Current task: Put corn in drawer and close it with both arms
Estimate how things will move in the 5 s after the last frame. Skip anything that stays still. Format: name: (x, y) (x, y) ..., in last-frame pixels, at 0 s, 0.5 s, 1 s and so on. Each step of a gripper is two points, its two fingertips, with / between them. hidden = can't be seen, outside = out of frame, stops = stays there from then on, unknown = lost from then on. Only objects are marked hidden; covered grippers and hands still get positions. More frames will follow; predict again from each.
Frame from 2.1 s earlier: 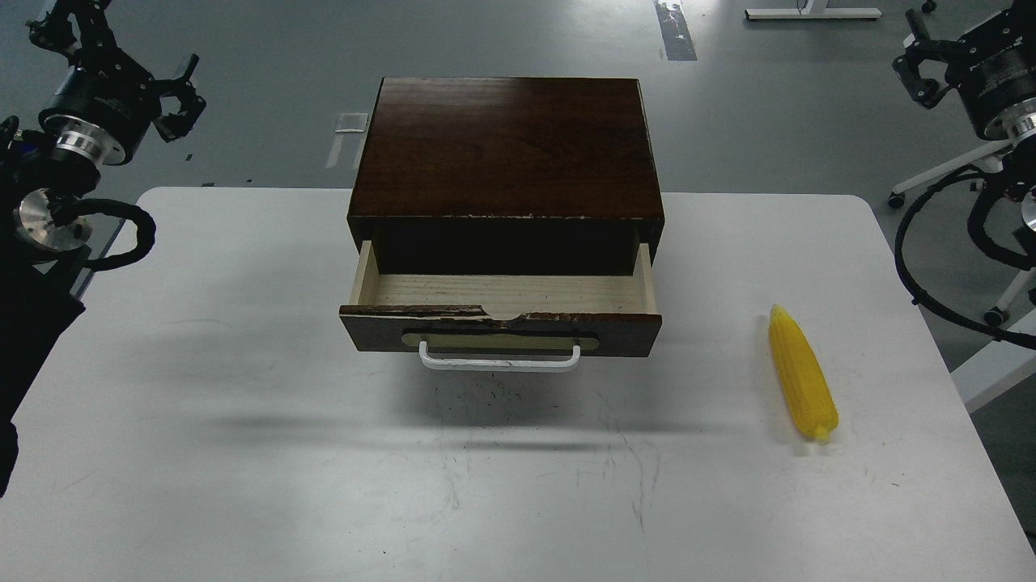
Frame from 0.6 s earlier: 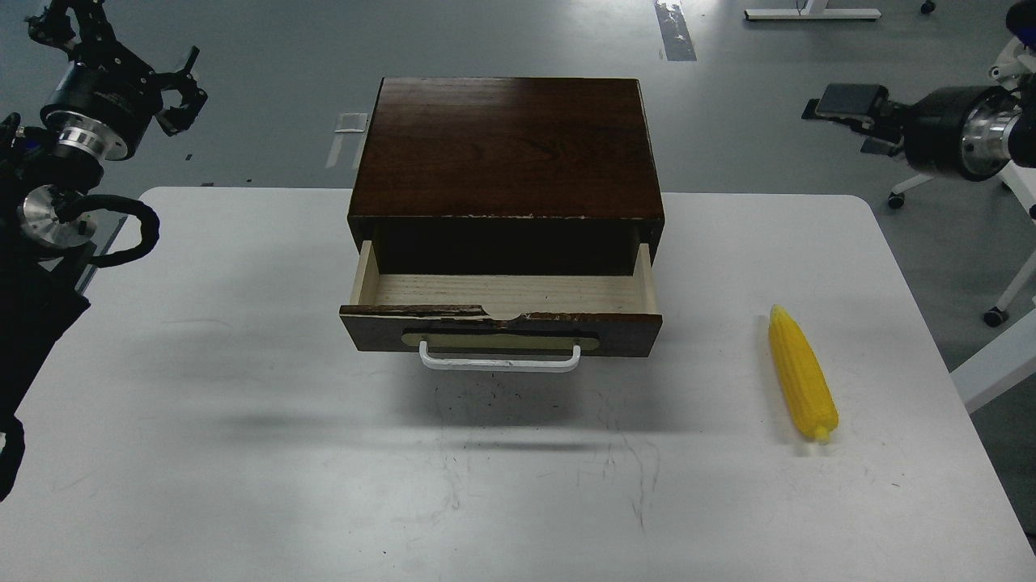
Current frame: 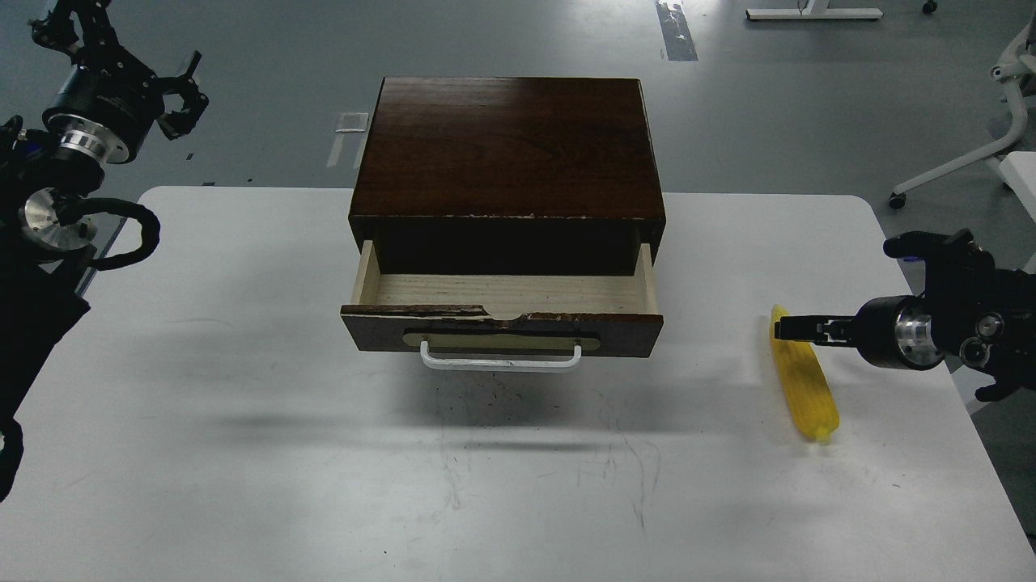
yellow corn cob: (803, 373) (803, 373) (805, 322) (724, 70) (509, 154) (503, 243) (514, 268) (514, 287) (514, 296) stops
robot's left gripper: outside/(186, 46) outside/(180, 57) (101, 5)/(176, 67) (95, 2)/(168, 66) outside/(141, 65) outside/(136, 63) outside/(135, 65) outside/(122, 52) outside/(144, 15) outside (563, 161)/(553, 164)
robot's right gripper: (785, 320)/(839, 328) (769, 355)/(806, 359) (786, 313)/(797, 314) (680, 44)/(692, 39) (498, 167)/(503, 153) (498, 250)/(502, 225) (508, 293)/(518, 235) (494, 261)/(510, 192) outside outside outside/(976, 30)

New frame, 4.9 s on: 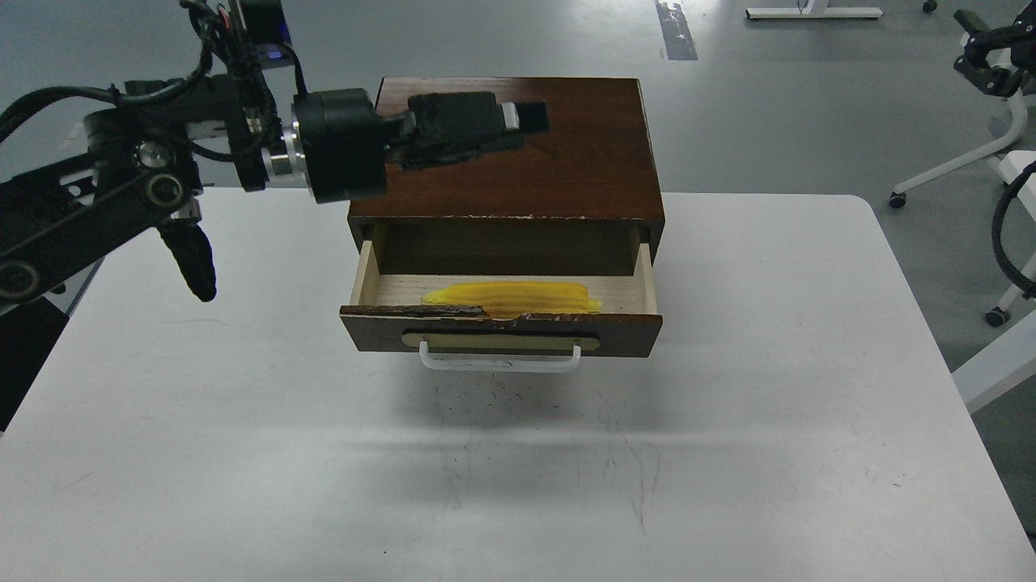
yellow corn cob: (513, 301) (513, 301) (513, 301) (513, 301) (512, 290) (512, 259) (512, 246) hidden hidden hidden hidden
wooden drawer with white handle: (502, 302) (502, 302) (502, 302) (502, 302) (502, 294) (503, 269) (505, 252) (507, 241) stops
robot's left gripper: (548, 128)/(535, 137) (559, 364)/(559, 364) (514, 399)/(514, 399) (493, 389)/(493, 389) (483, 361)/(483, 361) (469, 323)/(469, 323) (464, 302)/(464, 302) (457, 292)/(457, 292) (474, 290)/(474, 290) (540, 242)/(514, 220) outside
robot's right gripper: outside/(976, 14) outside/(968, 77) (995, 102)/(920, 157) (997, 104)/(921, 159) (1003, 106)/(927, 161) (1006, 106)/(929, 161) (1006, 106)/(930, 161) (1007, 112)/(931, 166) (1011, 116)/(934, 169) (1017, 113)/(939, 167) outside/(958, 111)

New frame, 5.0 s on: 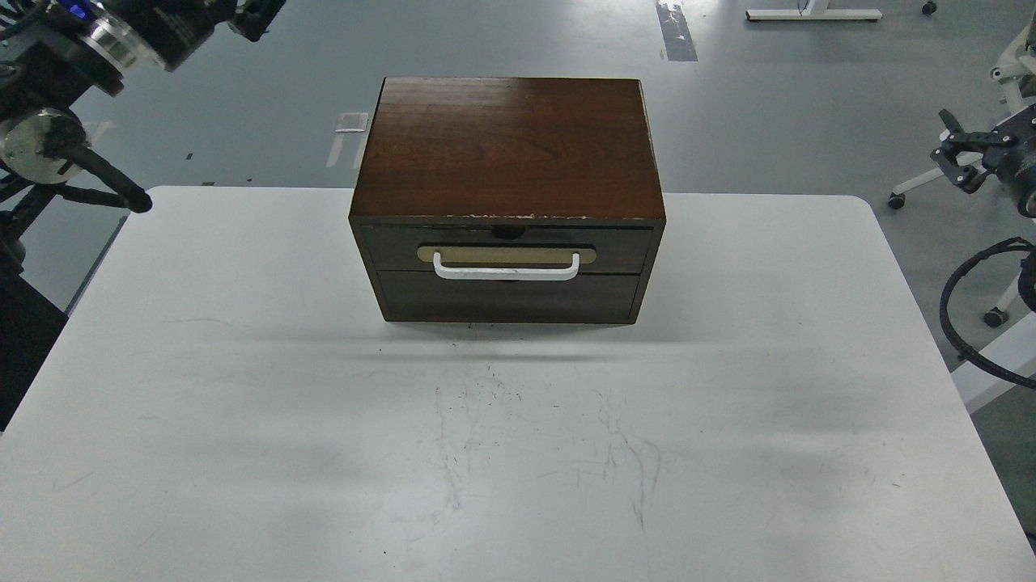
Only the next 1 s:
robot's left gripper: outside (124, 9)/(202, 69) (153, 84)/(224, 133)
robot's right gripper: outside/(958, 112) outside/(947, 73) (969, 84)/(881, 117)

